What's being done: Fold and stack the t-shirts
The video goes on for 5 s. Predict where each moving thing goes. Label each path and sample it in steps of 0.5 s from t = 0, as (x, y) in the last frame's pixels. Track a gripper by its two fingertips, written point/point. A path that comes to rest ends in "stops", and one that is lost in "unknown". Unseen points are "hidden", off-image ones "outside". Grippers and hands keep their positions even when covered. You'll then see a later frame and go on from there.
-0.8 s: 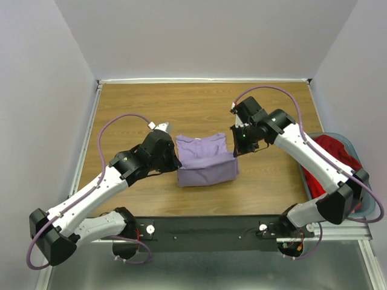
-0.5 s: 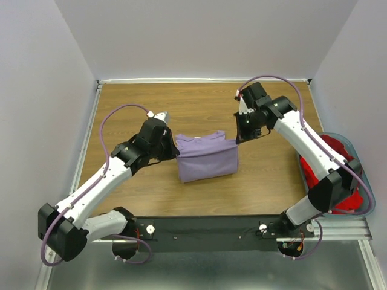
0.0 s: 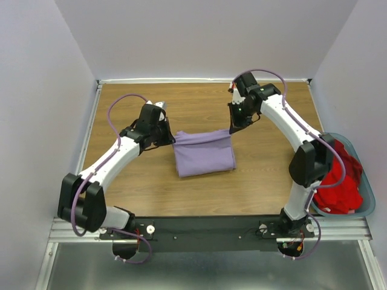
purple t-shirt: (204, 153) (205, 148) (204, 146) (205, 145) stops
robot's left gripper: (174, 140)/(174, 140) (180, 130)/(180, 130) (168, 132)/(182, 129) (182, 126)/(184, 126) (178, 122)/(181, 121) (180, 120)/(187, 118) (186, 156)/(188, 155) (164, 138)/(174, 135) (137, 135)/(151, 132) (141, 135)/(156, 133) (199, 143)/(210, 148)
robot's right gripper: (232, 133)/(232, 133) (232, 132)/(232, 132) (233, 127)/(239, 127) (215, 128)/(218, 129) (218, 125)/(221, 127) (221, 128)/(223, 131) (221, 156)/(223, 159) (197, 146)/(199, 148) (183, 160)/(186, 163) (218, 123)/(226, 126) (242, 139)/(259, 144)

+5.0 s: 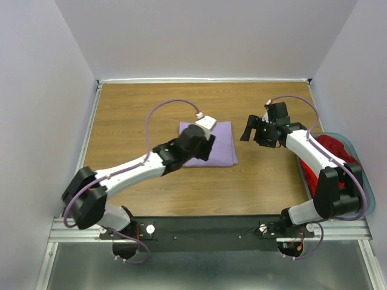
purple t-shirt: (207, 145) (207, 145) (207, 145) (207, 144) (207, 144) (214, 140) (243, 119) (271, 99) (286, 97) (292, 97) (293, 97)
robot's left gripper: (199, 143)/(210, 148) (225, 157)/(234, 165) (228, 161)/(233, 167) (230, 162)/(230, 162) (232, 158)/(232, 158) (227, 147)/(237, 155) (175, 110)/(192, 114) (148, 135)/(166, 136) (147, 132)/(164, 133) (142, 127)/(160, 127) (121, 122)/(142, 116)
robot's right gripper: (242, 139)/(259, 144) (247, 144)/(263, 151) (244, 149)/(259, 156) (236, 150)/(246, 158) (222, 153)/(228, 158) (224, 153)/(224, 153) (258, 119)/(258, 119) (291, 96)/(291, 96) (306, 98)/(311, 99) (309, 82)/(324, 88) (318, 74)/(340, 85)

